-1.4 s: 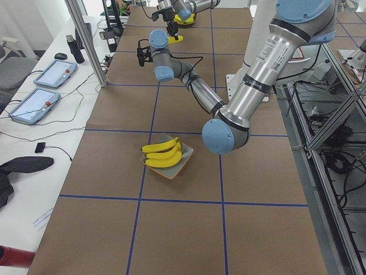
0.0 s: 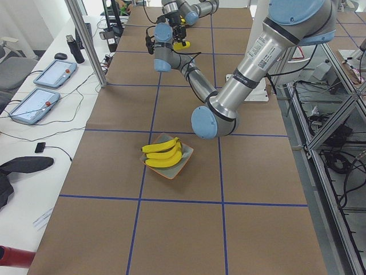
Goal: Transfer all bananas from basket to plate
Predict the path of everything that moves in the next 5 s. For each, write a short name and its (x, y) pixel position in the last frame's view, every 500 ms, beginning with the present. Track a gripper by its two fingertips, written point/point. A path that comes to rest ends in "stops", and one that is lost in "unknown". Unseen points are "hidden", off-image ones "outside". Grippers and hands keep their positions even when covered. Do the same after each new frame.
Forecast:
yellow banana: (180, 46) (181, 44) (181, 42) (181, 40) (181, 40) (181, 40) (179, 42) (176, 54) (172, 72) (169, 100) (165, 127)
robot's left gripper: (170, 56)/(167, 41) (170, 55)/(165, 40) (170, 52)/(165, 37) (171, 50)/(166, 35) (171, 46)/(168, 38) (171, 45)/(169, 38) (171, 46)/(169, 39) (170, 54)/(168, 47) (159, 81)/(157, 74) (155, 117)/(153, 109) (156, 139)/(153, 132)
robot's right gripper: (185, 47)/(182, 49) (187, 43)/(184, 45) (187, 42)/(183, 43) (187, 42)/(183, 43) (187, 42)/(183, 44) (186, 41)/(181, 43) (185, 39)/(178, 43) (181, 36)/(174, 39) (177, 35)/(172, 37) (174, 35)/(170, 37) (171, 35)/(169, 36)

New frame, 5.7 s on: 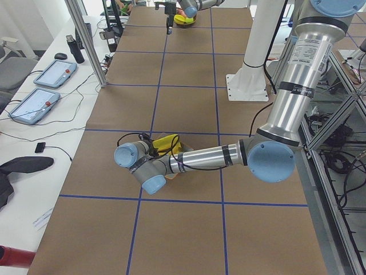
robot's left gripper: (157, 149)/(153, 142) (159, 149)/(155, 142) (160, 151)/(157, 144) (160, 153)/(157, 146) (160, 155)/(156, 146) (160, 159)/(153, 144) (150, 157)/(143, 140) (134, 154)/(128, 136) (113, 166)/(110, 147) (99, 182)/(105, 162) (98, 191)/(110, 172)
robot's right gripper: (170, 35)/(169, 36) (170, 35)/(169, 36) (170, 35)/(169, 36) (170, 35)/(169, 36) (170, 35)/(169, 36) (170, 35)/(169, 36) (170, 35)/(169, 36) (166, 31)/(166, 30) (161, 22)/(162, 20) (161, 12)/(162, 8) (167, 1)/outside

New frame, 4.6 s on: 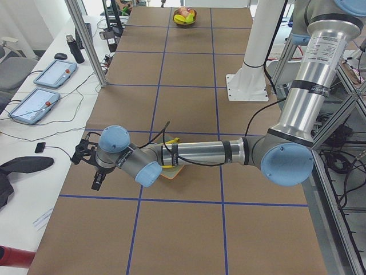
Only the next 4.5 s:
robot's left gripper: (97, 185)/(105, 165) (100, 192)/(112, 173) (128, 192)/(138, 173) (148, 195)/(156, 176) (155, 196)/(162, 176) (156, 193)/(160, 173) (158, 193)/(161, 173) (153, 190)/(158, 170) (152, 186)/(158, 166) (152, 183)/(158, 164)
robot's right gripper: (163, 9)/(162, 4) (169, 0)/outside (175, 1)/outside (179, 2)/outside (181, 2)/outside stops

